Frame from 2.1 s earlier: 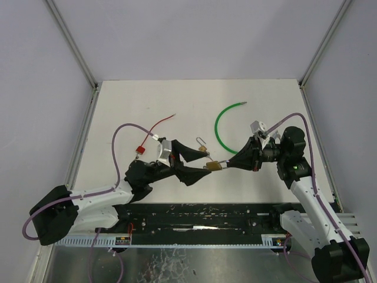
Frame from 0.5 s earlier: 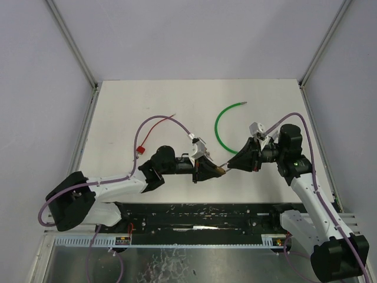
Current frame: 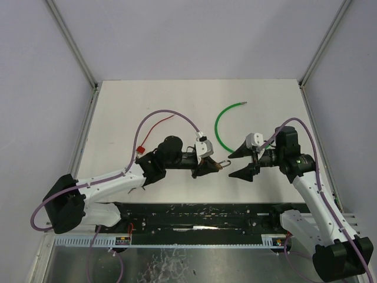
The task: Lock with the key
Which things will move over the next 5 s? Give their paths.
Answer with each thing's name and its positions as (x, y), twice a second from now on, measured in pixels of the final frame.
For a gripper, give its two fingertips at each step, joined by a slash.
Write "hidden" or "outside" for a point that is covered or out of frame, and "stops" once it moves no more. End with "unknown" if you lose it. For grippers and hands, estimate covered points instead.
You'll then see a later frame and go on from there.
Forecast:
robot's left gripper: (219, 168)/(220, 171) (220, 170)/(220, 173) (220, 172)/(220, 174) (202, 161)/(209, 180) (207, 161)/(210, 176) (217, 163)/(219, 174) (222, 164)/(223, 170) (221, 167)/(222, 170) (219, 168)/(219, 171) stops
robot's right gripper: (229, 174)/(228, 157) (227, 171)/(226, 164) (225, 168)/(225, 168) (228, 163)/(228, 163) (229, 163)/(229, 163) (229, 163)/(229, 163) (229, 164)/(229, 164) (230, 167)/(229, 162) (229, 172)/(227, 165) (227, 170)/(226, 165) (226, 169)/(226, 166)

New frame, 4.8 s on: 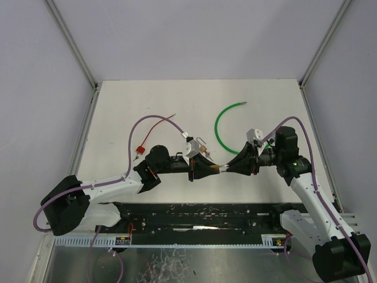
large brass padlock: (219, 169) (218, 169) (218, 169) (219, 169) (220, 171) (220, 171) (220, 173) (222, 177) (224, 177) stops
robot's left gripper: (219, 169)/(219, 172) (219, 169)/(219, 172) (219, 169)/(220, 172) (220, 169)/(220, 171) (223, 172)/(223, 174) (220, 167)/(220, 170) (222, 175)/(222, 178) (222, 179)/(223, 182) (225, 177)/(226, 179) stops
robot's right gripper: (226, 169)/(226, 165) (226, 168)/(225, 167) (224, 168)/(224, 168) (223, 168)/(223, 167) (221, 168)/(221, 168) (217, 164)/(217, 164) (224, 172)/(224, 171) (225, 177)/(225, 176) (231, 177)/(230, 169) (234, 176)/(233, 166) (233, 178)/(232, 171)

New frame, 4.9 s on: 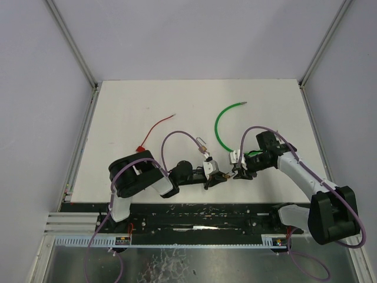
robot's right gripper: (233, 178)/(232, 171) (233, 176)/(232, 172) (232, 175)/(232, 175) (231, 178)/(231, 178) (230, 178)/(230, 178) (230, 178)/(230, 178) (230, 179)/(230, 179) (230, 179)/(230, 179) (228, 179)/(228, 179) (225, 179)/(225, 179) (224, 179)/(224, 179)

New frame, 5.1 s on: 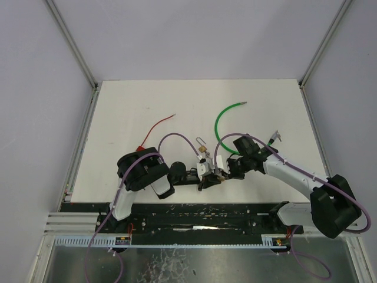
robot's left gripper: (221, 178)/(221, 180) (221, 169)/(225, 176) (215, 158)/(224, 175) (204, 153)/(214, 170) (212, 159)/(220, 175) (221, 174)/(225, 185) (228, 181)/(228, 184) (217, 183)/(218, 186) (223, 177)/(224, 180) (222, 180)/(223, 183) (222, 180)/(223, 183)
robot's right gripper: (224, 178)/(224, 178) (222, 174)/(222, 174) (225, 174)/(225, 174) (227, 171)/(227, 171) (229, 169)/(229, 169) (230, 173)/(230, 173) (231, 176)/(231, 176) (233, 184)/(228, 164) (229, 183)/(226, 168) (224, 179)/(223, 173) (223, 178)/(222, 175)

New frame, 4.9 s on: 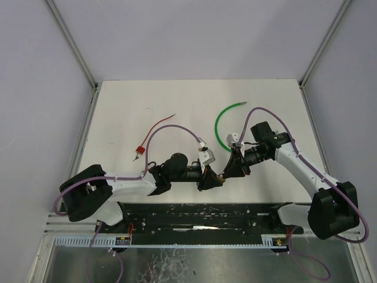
large brass padlock: (221, 178) (221, 178) (224, 175) (226, 173) (227, 173) (227, 173) (227, 173) (229, 167) (233, 150) (224, 121) (209, 109)
small silver key: hidden hidden (217, 180) (219, 179) hidden hidden hidden (215, 175) (213, 138) (201, 118) (196, 114)
robot's left gripper: (222, 181)/(223, 183) (221, 176)/(224, 184) (209, 169)/(214, 183) (214, 175)/(217, 182) (220, 174)/(222, 178) (220, 176)/(222, 180) (222, 179)/(222, 179) (213, 183)/(214, 184) (208, 150)/(208, 151) (201, 116)/(201, 116) (192, 109)/(193, 108)
robot's right gripper: (223, 177)/(222, 174) (223, 177)/(223, 177) (229, 171)/(229, 171) (231, 170)/(231, 170) (231, 170)/(231, 170) (231, 170)/(231, 170) (231, 170)/(231, 170) (233, 166)/(233, 166) (240, 152)/(240, 152) (231, 118)/(231, 118) (211, 107)/(211, 107)

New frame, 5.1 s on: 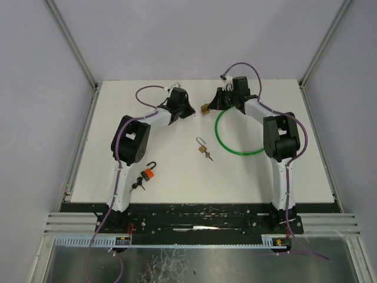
large brass padlock: (206, 108) (205, 112) (205, 114) (202, 115) (197, 115) (200, 114) (203, 114) stops
robot's left gripper: (191, 110)/(192, 109) (187, 116)/(190, 114) (183, 112)/(188, 111) (180, 109)/(187, 110) (177, 105)/(183, 107) (177, 106)/(183, 108) (177, 106)/(183, 108) (177, 107)/(183, 109) (183, 127)/(190, 129) (177, 150)/(190, 153) (188, 139)/(204, 137)
robot's right gripper: (209, 107)/(209, 107) (205, 109)/(206, 109) (206, 109)/(209, 109) (203, 112)/(204, 112) (200, 111)/(200, 111) (201, 111)/(203, 110) (203, 111)/(209, 110) (205, 115)/(215, 111) (220, 118)/(229, 109) (236, 156)/(245, 142) (237, 152)/(247, 139)

